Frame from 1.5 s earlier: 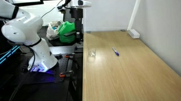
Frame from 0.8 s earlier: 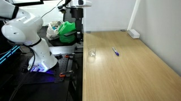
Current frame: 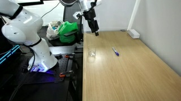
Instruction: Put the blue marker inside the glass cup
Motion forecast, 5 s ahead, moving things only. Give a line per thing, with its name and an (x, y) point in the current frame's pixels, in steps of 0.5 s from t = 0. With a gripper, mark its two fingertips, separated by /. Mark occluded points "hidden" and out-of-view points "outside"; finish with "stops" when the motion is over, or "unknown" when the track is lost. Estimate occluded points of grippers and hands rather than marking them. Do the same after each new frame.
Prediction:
gripper: (98, 35)/(94, 32) (107, 36)/(101, 34) (114, 37)/(105, 35) (115, 39)/(106, 38) (116, 41)/(106, 40) (117, 41)/(107, 41) (116, 43)/(107, 43) (118, 44)/(109, 44) (120, 45)/(111, 46) (121, 47)/(112, 48) (120, 50)/(112, 51)

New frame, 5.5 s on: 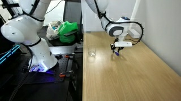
blue marker: (116, 51) (116, 50) (115, 49) (115, 47) (114, 45) (112, 42) (109, 38) (107, 35) (107, 31) (104, 27) (104, 29)
gripper: (118, 52)/(113, 52) (117, 52)/(115, 52) (117, 49)/(115, 50) (118, 47)/(115, 47) (116, 46)/(114, 47) (113, 42)/(111, 43) (109, 39)/(108, 40) (108, 35)/(106, 36) (108, 31)/(106, 32) (105, 28)/(103, 29) (105, 29)/(103, 29)

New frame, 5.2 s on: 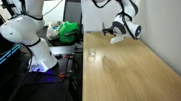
blue marker: (104, 29) (101, 30) (99, 29) (97, 29) (96, 29) (94, 31) (91, 35) (92, 37) (92, 41) (92, 48) (92, 49)
gripper: (105, 30)/(103, 31) (102, 31)/(100, 32) (100, 29)/(98, 30) (99, 29)/(97, 29) (97, 30)/(95, 31) (96, 32)/(94, 32) (91, 36)/(89, 36) (92, 38)/(90, 38) (93, 40)/(91, 41) (94, 41)/(90, 42) (96, 39)/(88, 40)

